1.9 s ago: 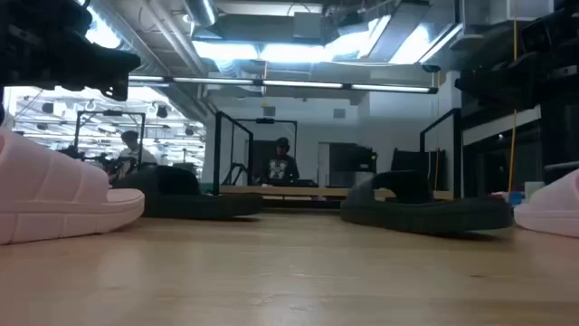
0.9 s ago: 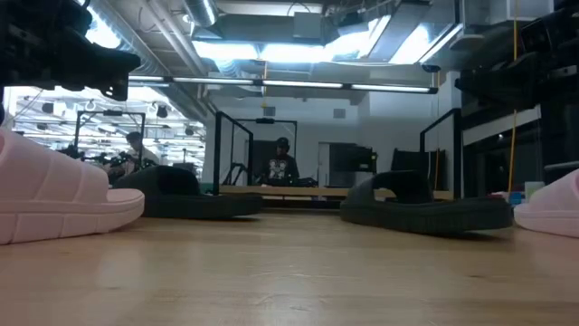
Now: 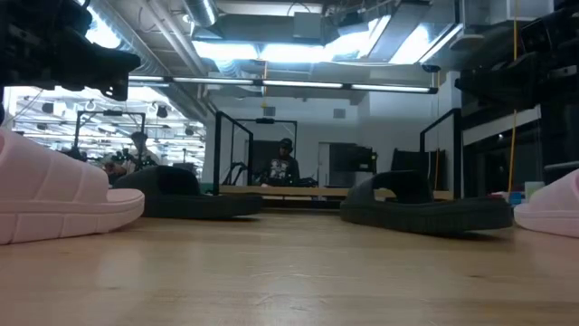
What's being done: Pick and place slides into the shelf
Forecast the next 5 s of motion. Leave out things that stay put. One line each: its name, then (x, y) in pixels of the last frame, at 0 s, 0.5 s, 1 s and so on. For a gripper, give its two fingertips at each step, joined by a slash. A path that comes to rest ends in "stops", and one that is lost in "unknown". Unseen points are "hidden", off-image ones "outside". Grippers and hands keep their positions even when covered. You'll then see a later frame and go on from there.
robot's left gripper: (135, 61)/(135, 61) (135, 61)/(135, 61) (135, 62)/(135, 62) (135, 62)/(135, 62) (135, 61)/(135, 61) (135, 61)/(135, 61) (135, 61)/(135, 61) (135, 57)/(135, 57) (143, 75)/(143, 75) (144, 77)/(144, 77) (159, 62)/(159, 62)
robot's right gripper: (459, 83)/(454, 84) (459, 82)/(454, 84) (459, 82)/(454, 84) (459, 83)/(454, 84) (459, 82)/(454, 84) (459, 82)/(454, 84) (459, 80)/(454, 82) (459, 79)/(454, 82) (458, 84)/(454, 87) (458, 81)/(454, 84) (464, 46)/(459, 50)

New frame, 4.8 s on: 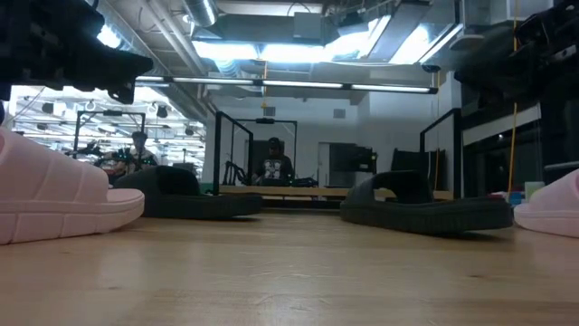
robot's left gripper: (151, 64)/(151, 64) (179, 54)/(179, 54) (224, 57)/(224, 57) (228, 55)/(228, 55) (228, 56)/(228, 56) (231, 61)/(231, 61) (230, 61)/(230, 61) (227, 61)/(227, 61) (228, 67)/(228, 67) (228, 72)/(228, 72) (227, 75)/(227, 75)
robot's right gripper: (458, 71)/(454, 74) (470, 33)/(467, 36) (462, 36)/(461, 37) (452, 23)/(452, 23) (460, 55)/(460, 55) (475, 49)/(475, 49) (508, 82)/(508, 82) (571, 104)/(571, 104) outside outside outside

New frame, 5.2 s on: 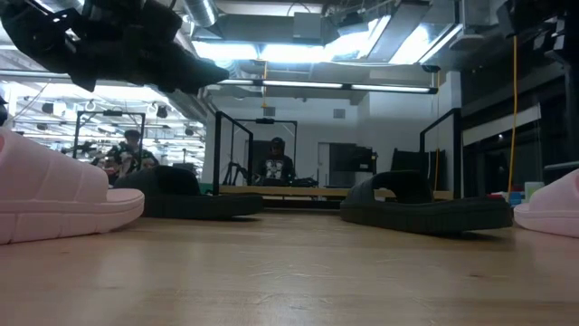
pink slide sandal: (566, 206) (566, 206) (566, 206) (566, 206) (566, 206) (568, 205) (568, 204) (555, 183) (532, 141) (474, 90) (425, 75)
robot's right gripper: outside outside outside outside outside outside outside (577, 150)/(577, 149) (529, 116)/(529, 116) (447, 79)/(447, 79) (404, 62)/(405, 62)

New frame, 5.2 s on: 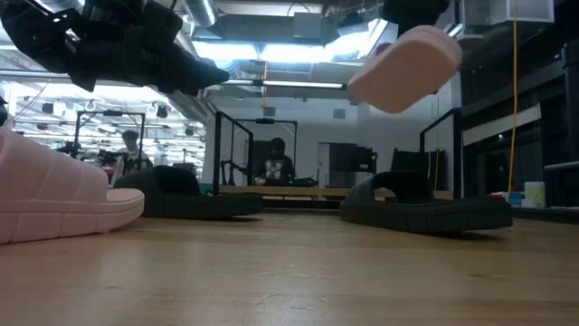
pink slide sandal: (405, 70) (395, 70) (396, 78) (396, 89) (393, 107) (392, 112) (400, 119) (414, 128) (416, 132) (420, 148) (420, 158)
robot's left gripper: (227, 77)/(227, 77) (228, 83)/(228, 83) (229, 84)/(229, 84) (229, 84)/(229, 84) (228, 90)/(228, 90) stops
robot's right gripper: (397, 59)/(398, 59) (389, 56)/(389, 56) (393, 66)/(393, 65) (395, 75)/(395, 75) (384, 95)/(384, 94) (386, 99)/(386, 98) (395, 107)/(395, 107) (414, 113)/(414, 113) (410, 115)/(410, 114) (416, 132)/(416, 131) (412, 140)/(412, 139)

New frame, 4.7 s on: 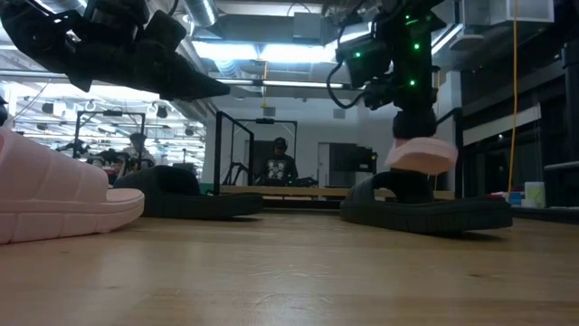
pink slide sandal: (421, 155) (419, 159) (415, 161) (414, 162) (413, 162) (413, 162) (413, 162) (412, 163) (413, 166) (415, 170) (418, 174)
robot's right gripper: (415, 137)/(415, 136) (412, 140)/(412, 139) (410, 141)/(410, 141) (406, 143)/(406, 142) (406, 144)/(406, 143) (406, 144)/(406, 144) (406, 144)/(407, 144) (405, 145)/(406, 144) (407, 149)/(408, 148) (411, 152)/(411, 152) (409, 155)/(409, 155)

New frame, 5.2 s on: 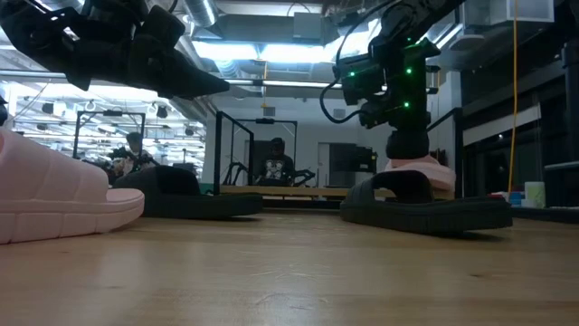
robot's left gripper: (228, 87)/(228, 87) (228, 87)/(228, 87) (228, 87)/(228, 87) (228, 87)/(228, 87) (228, 87)/(228, 87) (228, 88)/(228, 88) (228, 88)/(228, 88) (227, 91)/(227, 91) (219, 87)/(219, 87) (216, 71)/(216, 71) (216, 49)/(216, 49)
robot's right gripper: (409, 156)/(409, 155) (407, 156)/(407, 156) (409, 164)/(410, 159) (409, 165)/(410, 159) (406, 167)/(408, 161) (398, 159)/(399, 154) (387, 137)/(390, 133) (379, 104)/(379, 104) (376, 100)/(376, 100) (369, 115)/(369, 115) (368, 107)/(368, 107)

